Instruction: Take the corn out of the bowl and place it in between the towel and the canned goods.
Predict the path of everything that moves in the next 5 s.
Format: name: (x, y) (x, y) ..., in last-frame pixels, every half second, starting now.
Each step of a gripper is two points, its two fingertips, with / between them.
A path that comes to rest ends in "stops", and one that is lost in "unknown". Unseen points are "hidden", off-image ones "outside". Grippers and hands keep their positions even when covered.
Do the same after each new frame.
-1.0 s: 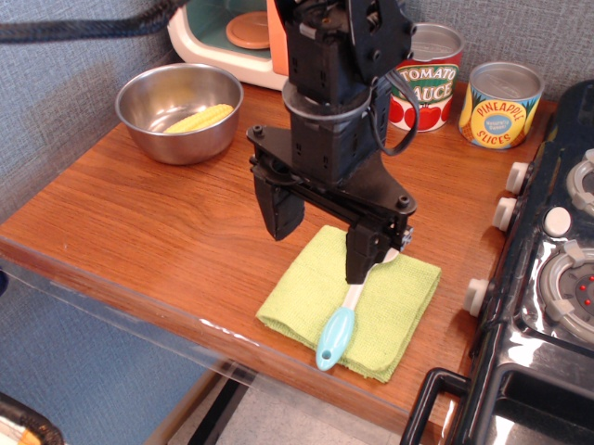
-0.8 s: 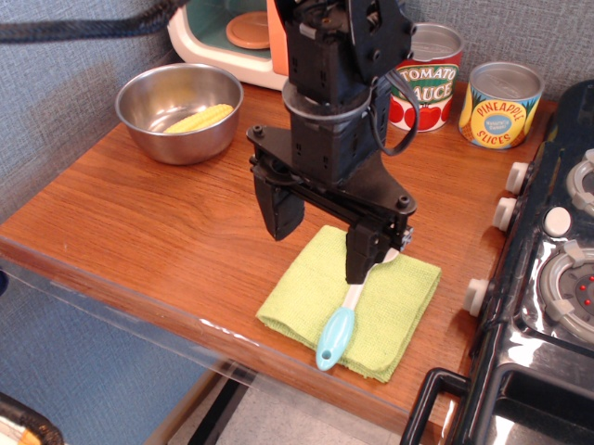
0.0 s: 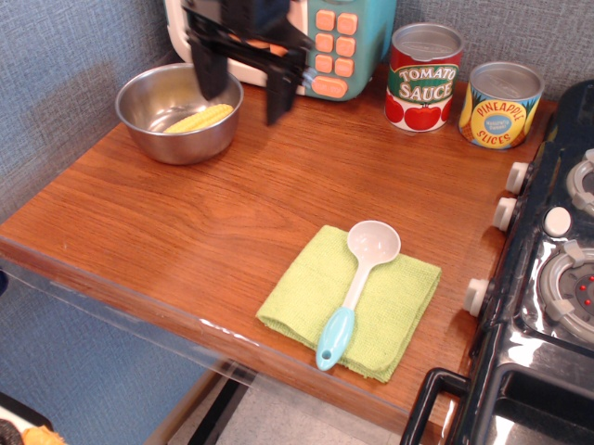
yellow corn cob: (198, 121) (198, 121) (198, 121) (195, 125) (190, 133) (152, 100) (185, 15) (339, 100) (445, 181) (428, 202) (420, 203)
steel bowl: (180, 113) (180, 113) (180, 113) (182, 115) (187, 122) stops
black robot gripper: (211, 97)/(274, 122) (200, 92)/(253, 114) (158, 86)/(211, 103) (155, 117)/(205, 132) (162, 142)/(210, 150) (130, 104)/(175, 113) (164, 15)/(210, 24) (310, 108)/(362, 121) (414, 192)/(468, 205) (397, 214)/(448, 227) (376, 211)/(443, 233)

